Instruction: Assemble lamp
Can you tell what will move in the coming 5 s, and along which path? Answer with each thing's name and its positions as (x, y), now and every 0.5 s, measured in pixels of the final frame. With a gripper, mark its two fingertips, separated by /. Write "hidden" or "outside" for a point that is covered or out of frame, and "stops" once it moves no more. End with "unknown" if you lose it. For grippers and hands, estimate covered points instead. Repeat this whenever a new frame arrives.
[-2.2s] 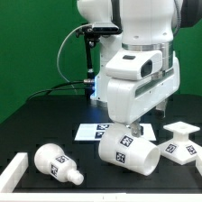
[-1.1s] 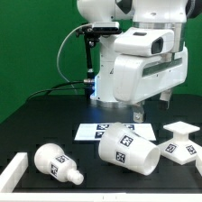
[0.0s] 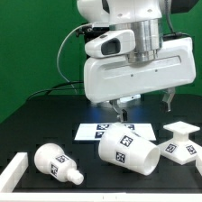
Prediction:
gripper: (126, 119)/(161, 111) (131, 116)/(170, 116) (130, 122)/(167, 122) (134, 122)/(169, 132) (145, 117)/(179, 131) (145, 113)/(175, 134) (141, 115)/(171, 136) (130, 120)/(159, 142) (129, 124)/(158, 145) (132, 137)/(161, 158) (131, 136)/(160, 156)

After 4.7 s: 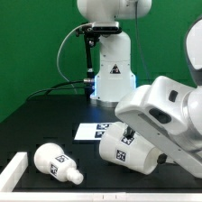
white lamp shade: (129, 148) (127, 148) (120, 149) (116, 150) (116, 150) (116, 150) (116, 150) (115, 149) (114, 146) (130, 141) (126, 108)
gripper: (130, 138)/(159, 159) (133, 137)/(158, 155) (143, 144)/(149, 149) (146, 146)/(146, 146) (139, 142)/(151, 150) (121, 139)/(150, 157) (116, 140)/(145, 157) (110, 141)/(140, 157) (120, 146)/(132, 152) (126, 145)/(128, 147) (111, 112)/(113, 113)

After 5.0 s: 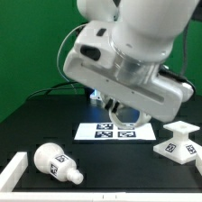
white lamp shade: (126, 108) (125, 111) (121, 108) (119, 107) (110, 109) (96, 113) (88, 119) (89, 126) (90, 130) (92, 131) (92, 140)
gripper: (111, 112)/(113, 113) (110, 112)/(113, 113) (102, 104)/(105, 104) (99, 98)/(101, 99) (83, 96)/(86, 96) (82, 97)/(84, 97) (69, 97)/(71, 98) (67, 99)/(69, 99) (74, 114)/(76, 114) (77, 116)/(80, 116) (67, 115)/(90, 119)

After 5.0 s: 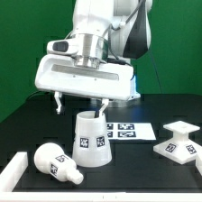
gripper: (67, 115)/(90, 119) (63, 110)/(96, 114) (78, 90)/(113, 86) (100, 94)/(135, 90) (128, 104)/(161, 101) (149, 109)/(181, 106) (183, 113)/outside (174, 116)/(197, 111) (172, 125)/(195, 120) (173, 134)/(195, 127) (175, 133)/(193, 128)

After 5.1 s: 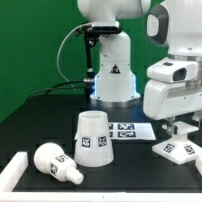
white square lamp base: (179, 144) (165, 143) (163, 144) (159, 150) (156, 160) (162, 167) (171, 177) (184, 180) (189, 181) stops
gripper: (175, 133)/(193, 128) (154, 129)/(176, 127) (153, 132)/(178, 129) (152, 132)/(177, 129) (144, 150)/(174, 147) (144, 151)/(173, 148) (157, 163)/(189, 161) (176, 168)/outside (171, 166)/outside (158, 122)/outside (96, 113)/(138, 109)

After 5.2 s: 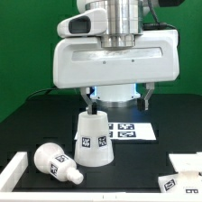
gripper: (97, 113)/(138, 110) (77, 113)/(119, 111) (73, 114)/(114, 110) (63, 115)/(106, 111) (67, 118)/(110, 115) (67, 117)/(110, 115) (79, 118)/(116, 120) (76, 119)/(84, 125) (82, 119)/(77, 127) (76, 124)/(46, 130) (78, 125)/(46, 132)

